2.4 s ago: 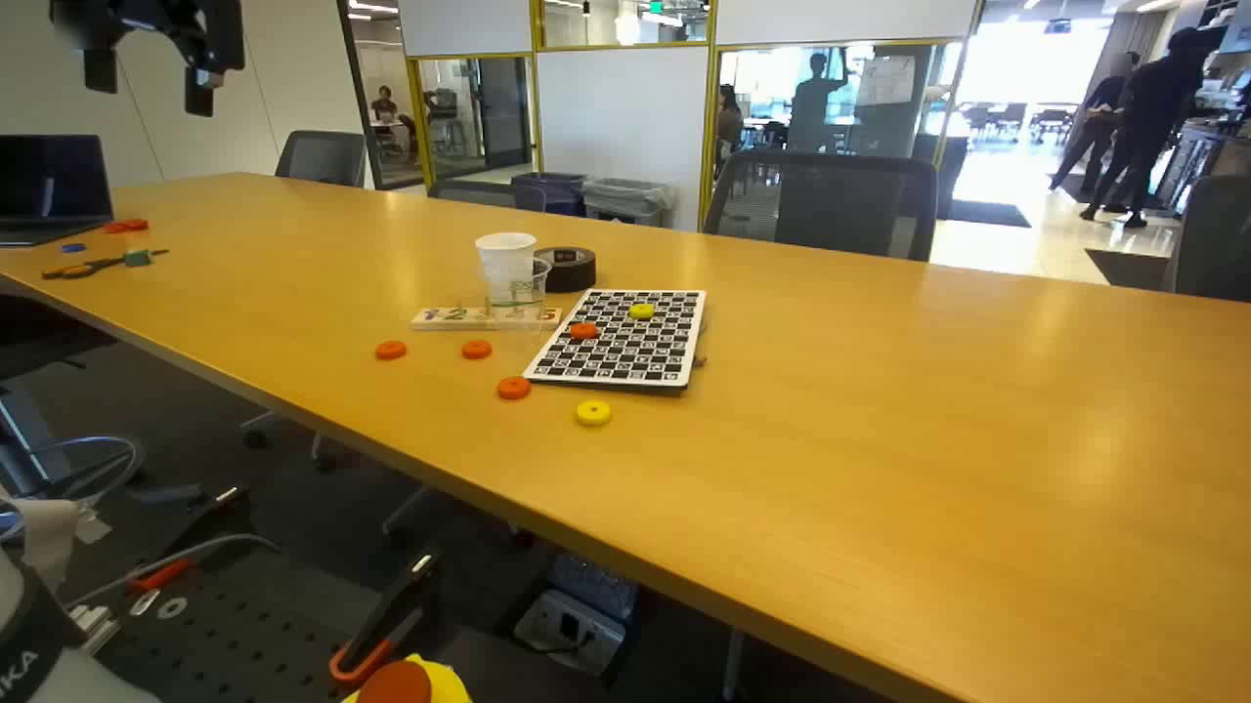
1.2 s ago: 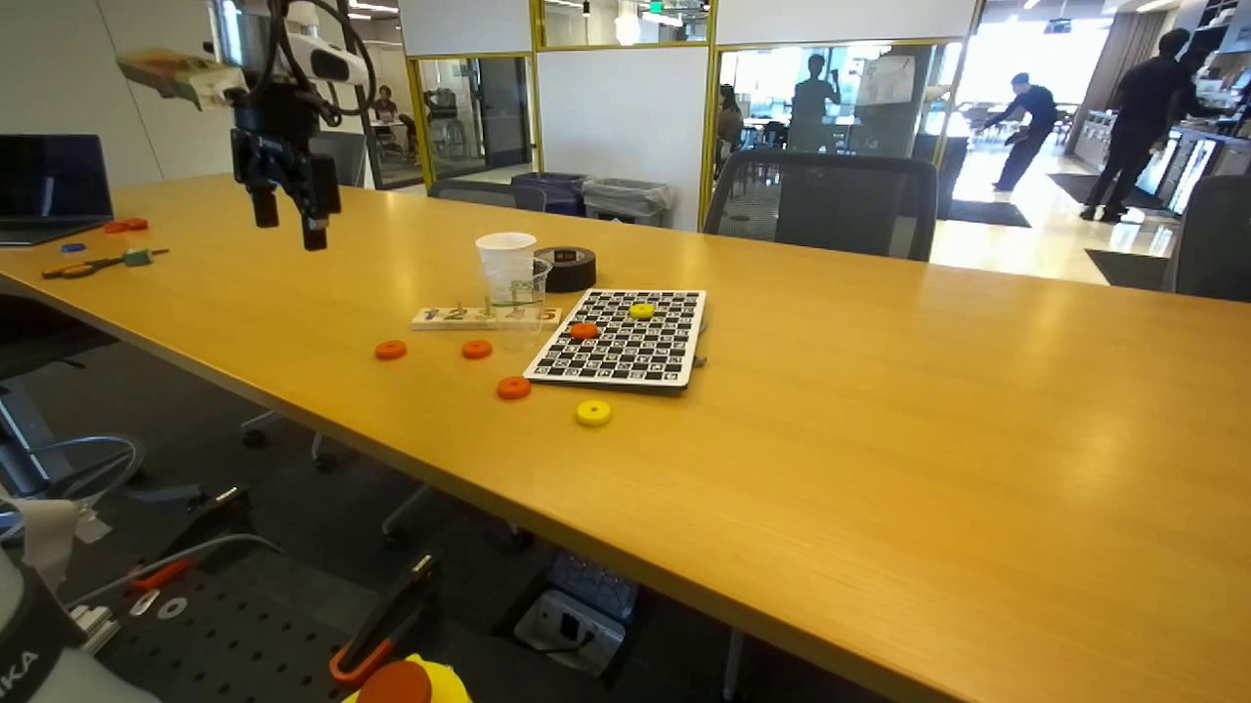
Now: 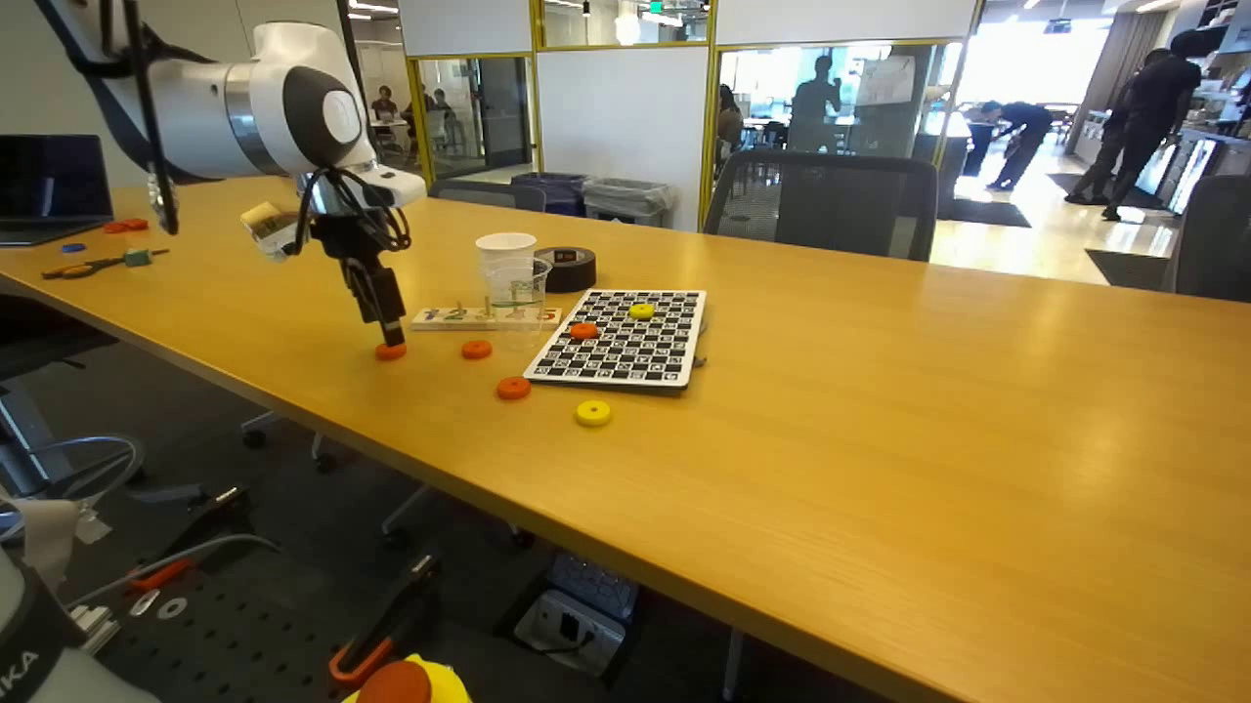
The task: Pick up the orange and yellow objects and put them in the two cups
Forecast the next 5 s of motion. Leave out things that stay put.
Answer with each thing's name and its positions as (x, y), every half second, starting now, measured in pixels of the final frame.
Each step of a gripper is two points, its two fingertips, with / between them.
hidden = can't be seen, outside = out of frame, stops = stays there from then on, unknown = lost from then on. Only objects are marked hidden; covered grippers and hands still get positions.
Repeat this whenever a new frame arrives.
orange disc: (391, 350) (391, 350) (391, 350) (391, 350) (394, 339) (422, 276) (472, 262) (520, 250) (522, 279) (524, 307) (526, 332)
gripper: (396, 342)/(372, 321) (406, 356)/(384, 332) (400, 356)/(379, 333) (398, 358)/(384, 343) (397, 351)/(389, 342) (428, 278)/(420, 267) (497, 234)/(489, 222) (526, 257)/(517, 245) (526, 266)/(517, 254) (518, 267)/(508, 255) (507, 252)/(487, 229)

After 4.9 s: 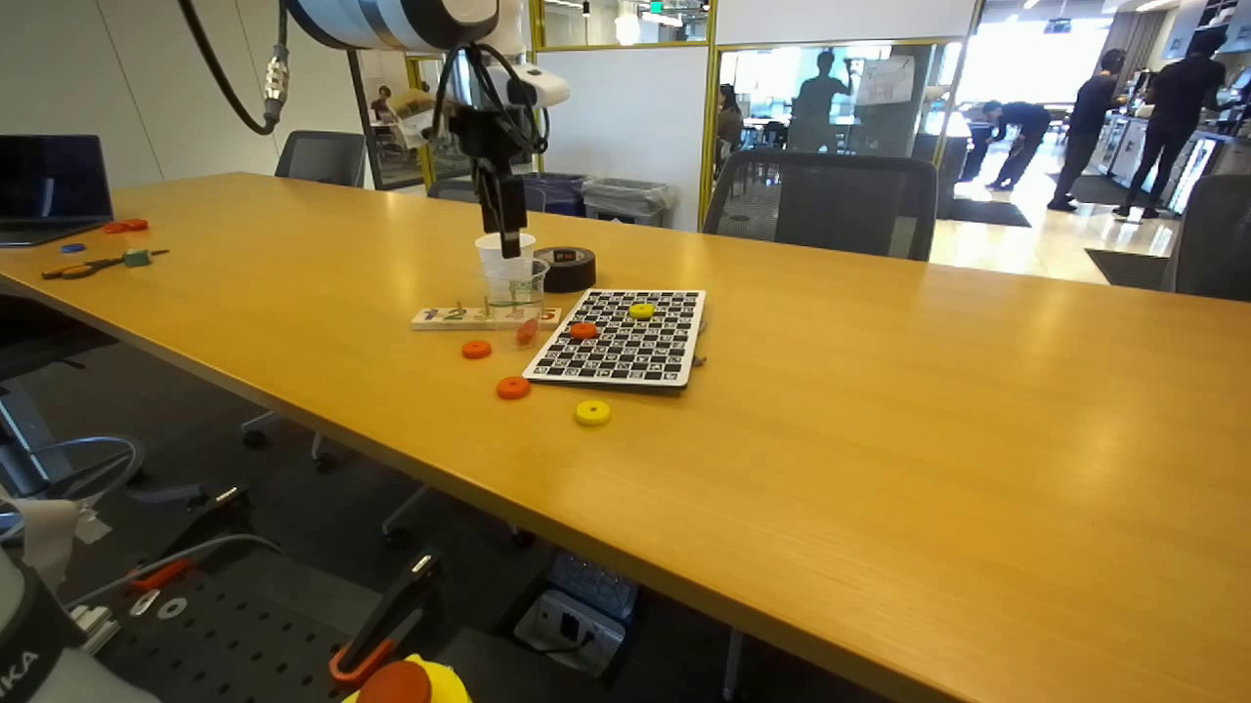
orange disc: (477, 350) (477, 350) (477, 350) (477, 350) (477, 350) (477, 350) (477, 350) (474, 348) (459, 340) (429, 298) (444, 250)
gripper: (512, 256)/(493, 234) (424, 248)/(403, 230) (410, 298)/(392, 277) (456, 349)/(442, 323) (487, 359)/(474, 332) (488, 359)/(474, 333) (483, 360)/(469, 336) (479, 359)/(470, 343) (471, 354)/(464, 341) (428, 310)/(416, 299) (442, 252)/(431, 240)

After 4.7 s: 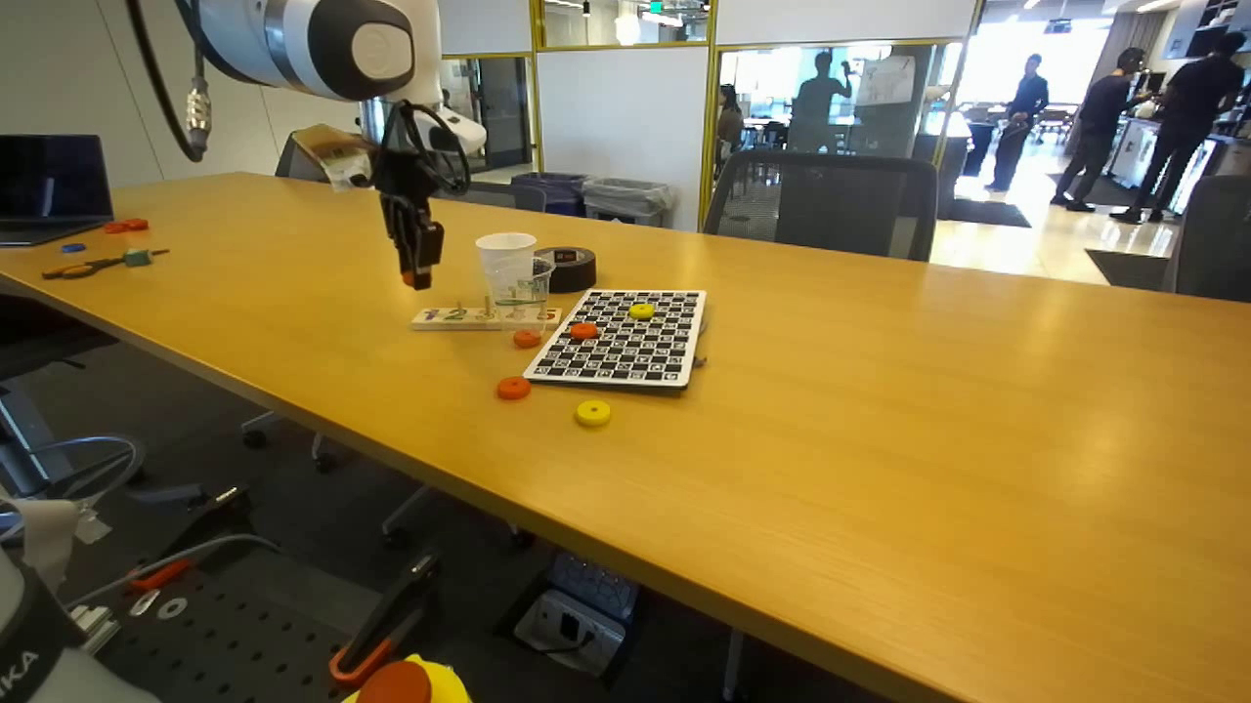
orange disc: (416, 277) (459, 237) (509, 243) (522, 270) (522, 320) (522, 326) (522, 326) hidden hidden hidden hidden
gripper: (423, 288)/(410, 276) (463, 244)/(452, 232) (515, 252)/(506, 240) (527, 266)/(518, 254) (519, 267)/(503, 246) (479, 262)/(456, 242) (454, 304)/(422, 286) (479, 356)/(447, 330) (515, 393)/(480, 361) (529, 398)/(495, 368) (534, 397)/(504, 371)

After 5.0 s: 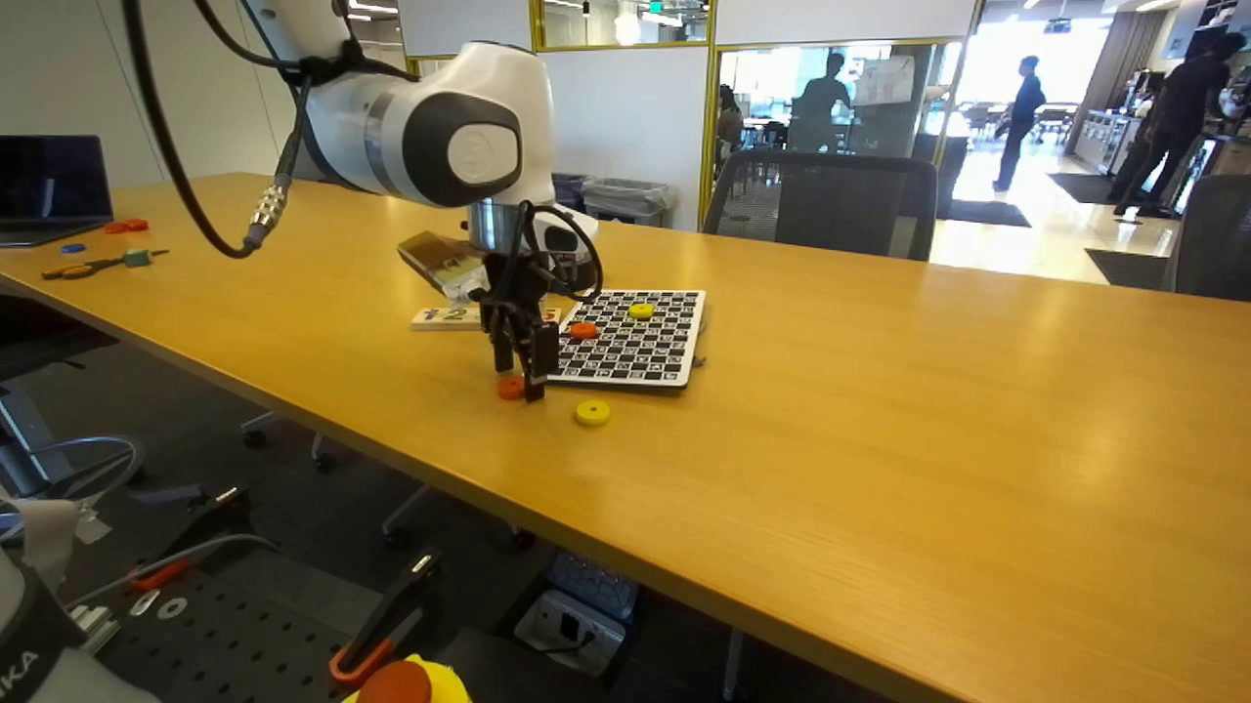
orange disc: (512, 389) (506, 387) (500, 360) (489, 310) (487, 269) (505, 247) (517, 290) (516, 334) stops
gripper: (534, 397)/(504, 371) (528, 390)/(514, 377) (520, 369)/(507, 356) (508, 316)/(496, 304) (507, 274)/(496, 262) (526, 248)/(517, 236) (547, 260)/(539, 248) (551, 270)/(531, 244) (548, 284)/(525, 257) (541, 328)/(504, 303) (578, 355)/(521, 332)

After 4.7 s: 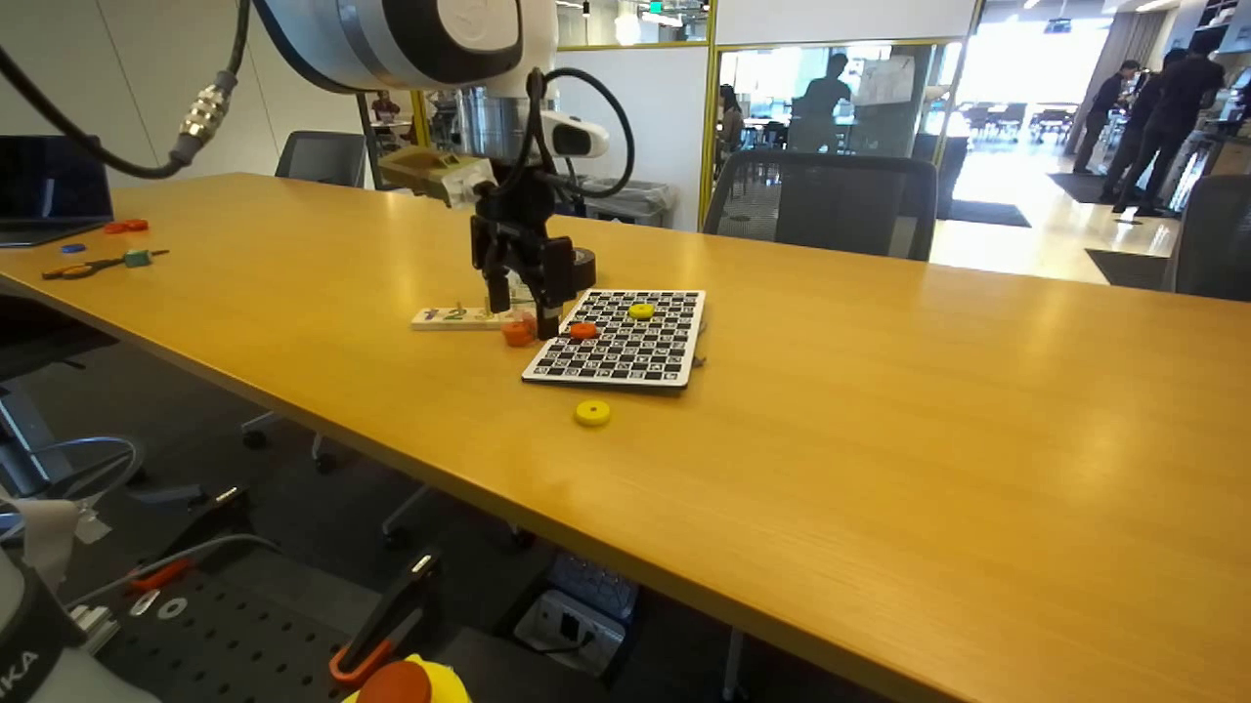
gripper: (548, 337)/(502, 313) (593, 370)/(533, 347) (621, 404)/(563, 376) (627, 416)/(570, 387) (613, 433)/(556, 402) (588, 447)/(530, 412) (589, 440)/(531, 405) (591, 439)/(533, 405) (593, 440)/(536, 404) (595, 420)/(541, 384) (612, 392)/(562, 361)

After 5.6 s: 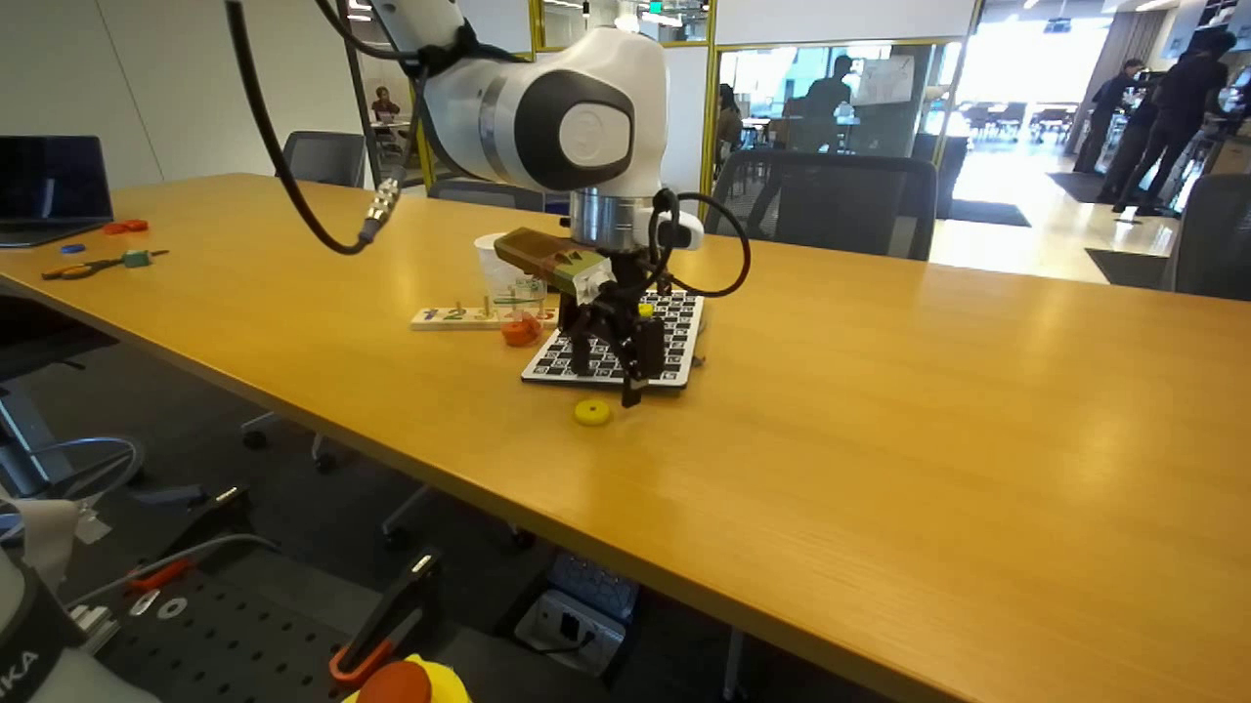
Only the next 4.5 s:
yellow disc: (592, 412) (592, 412) (592, 412) (592, 412) (592, 412) (592, 412) (591, 412) (589, 394) (586, 344) (585, 304)
gripper: (629, 404)/(581, 374) (627, 409)/(578, 379) (636, 408)/(587, 379) (613, 428)/(563, 395) (596, 443)/(547, 408) (606, 439)/(557, 404) (601, 434)/(567, 409) (597, 427)/(575, 411) (589, 349)/(572, 333) (574, 318)/(559, 304)

